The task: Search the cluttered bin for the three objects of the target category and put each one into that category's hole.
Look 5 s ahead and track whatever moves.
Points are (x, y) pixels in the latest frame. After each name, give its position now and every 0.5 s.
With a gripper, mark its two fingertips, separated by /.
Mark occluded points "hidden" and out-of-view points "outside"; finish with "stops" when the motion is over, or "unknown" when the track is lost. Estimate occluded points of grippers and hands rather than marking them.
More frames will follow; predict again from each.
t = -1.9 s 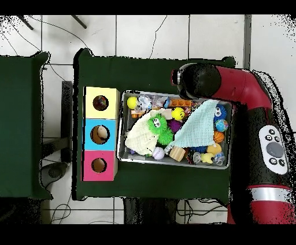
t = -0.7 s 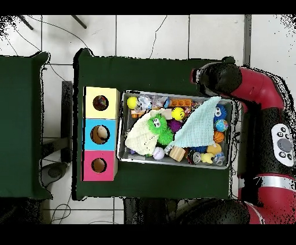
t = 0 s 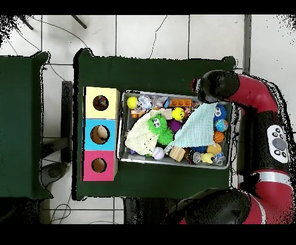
gripper: (197, 86)/(206, 87) (197, 90)/(206, 91) (201, 87)/(210, 88) (202, 85)/(212, 86) (201, 86)/(211, 87) (195, 95)/(204, 95) (191, 100)/(200, 101) (189, 97)/(198, 97) (184, 99)/(192, 100) stops

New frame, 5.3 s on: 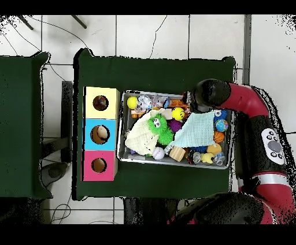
gripper: (186, 101)/(195, 101) (195, 98)/(204, 99) (205, 95)/(214, 96) (208, 95)/(217, 96) (209, 95)/(218, 96) (214, 93)/(223, 95) (213, 93)/(222, 94) (201, 96)/(210, 97) (186, 93)/(195, 94) (181, 95)/(189, 95) (180, 95)/(189, 96)

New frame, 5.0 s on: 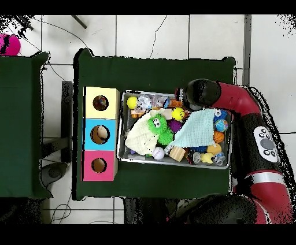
gripper: (180, 95)/(189, 96) (181, 96)/(190, 96) (184, 102)/(193, 102) (188, 100)/(198, 100) (190, 97)/(199, 98) (189, 103)/(197, 103) (187, 106)/(196, 107) (189, 104)/(197, 105) (195, 104)/(203, 105) stops

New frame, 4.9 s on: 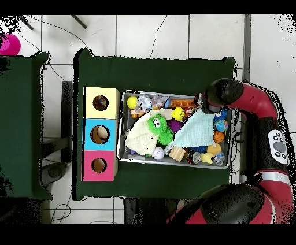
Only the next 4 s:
orange plastic toy: (182, 103) (187, 104) (192, 104) (194, 105) (194, 105) (194, 105) (190, 104) stops
blue toy in clear wrapper: (161, 102) (165, 102) (169, 102) (172, 103) (172, 103) (172, 103) (169, 102) stops
gripper: (196, 104)/(204, 105) (201, 104)/(209, 106) (209, 106)/(217, 108) (215, 105)/(224, 107) (214, 104)/(223, 107) (211, 104)/(219, 106) (205, 101)/(214, 103) stops

